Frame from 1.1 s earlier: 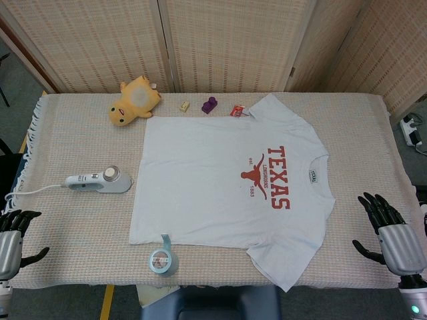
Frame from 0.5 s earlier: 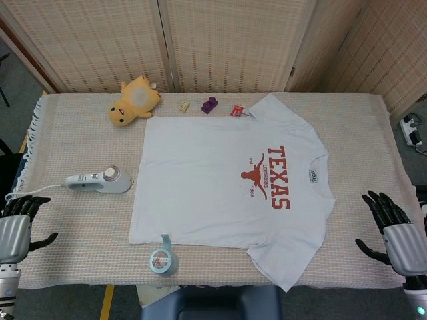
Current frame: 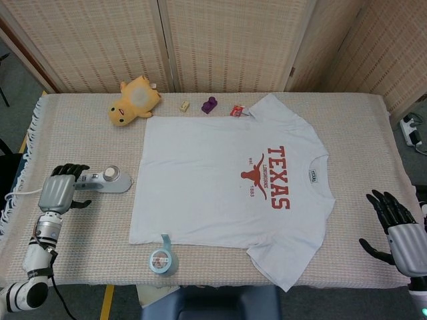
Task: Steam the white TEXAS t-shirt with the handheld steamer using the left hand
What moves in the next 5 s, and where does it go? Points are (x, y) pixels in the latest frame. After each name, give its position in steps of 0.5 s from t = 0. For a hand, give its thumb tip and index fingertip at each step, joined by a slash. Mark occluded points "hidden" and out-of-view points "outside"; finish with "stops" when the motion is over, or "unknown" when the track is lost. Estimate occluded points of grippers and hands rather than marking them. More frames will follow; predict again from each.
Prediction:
white handheld steamer: (101, 181) (101, 181) (101, 181) (101, 181) (113, 178) (150, 182) (151, 179) (139, 174) (152, 170) (155, 162) (139, 154)
left robot hand: (91, 201)/(89, 167) (97, 188)/(95, 163) (94, 186)/(91, 170) (97, 186)/(93, 171) (107, 183)/(103, 167) (145, 185)/(143, 169) (147, 182)/(145, 167) (135, 177)/(132, 162) (148, 173)/(146, 158) (153, 165)/(150, 151) (137, 158)/(131, 144)
right robot hand: (360, 239)/(366, 195) (358, 238)/(365, 193) (355, 238)/(362, 193) (338, 247)/(336, 203) (303, 255)/(288, 223) (296, 250)/(275, 232) stops

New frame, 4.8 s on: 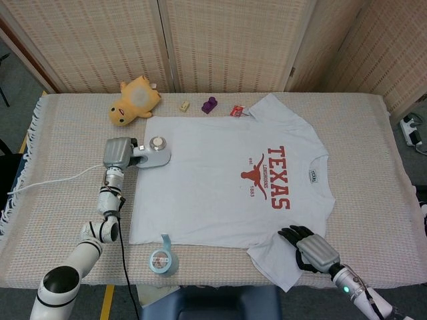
white handheld steamer: (142, 155) (135, 153) (175, 185) (168, 195) (149, 196) (158, 191) (156, 187) (129, 184) (100, 181) (91, 182) (93, 185)
left robot hand: (141, 159)/(135, 145) (132, 158)/(125, 143) (172, 187)/(172, 171) (165, 197)/(166, 183) (143, 199)/(144, 184) (154, 194)/(154, 179) (153, 190)/(153, 175) (125, 188)/(123, 173) (96, 185)/(90, 171) (90, 191)/(82, 164) (94, 197)/(86, 157)
right robot hand: (298, 250)/(278, 232) (298, 250)/(278, 232) (302, 251)/(282, 231) (302, 251)/(282, 231) (302, 251)/(281, 231) (303, 250)/(282, 231) (303, 250)/(283, 230) (304, 248)/(283, 228) (315, 243)/(295, 220) (325, 239)/(308, 212) (328, 237)/(313, 209)

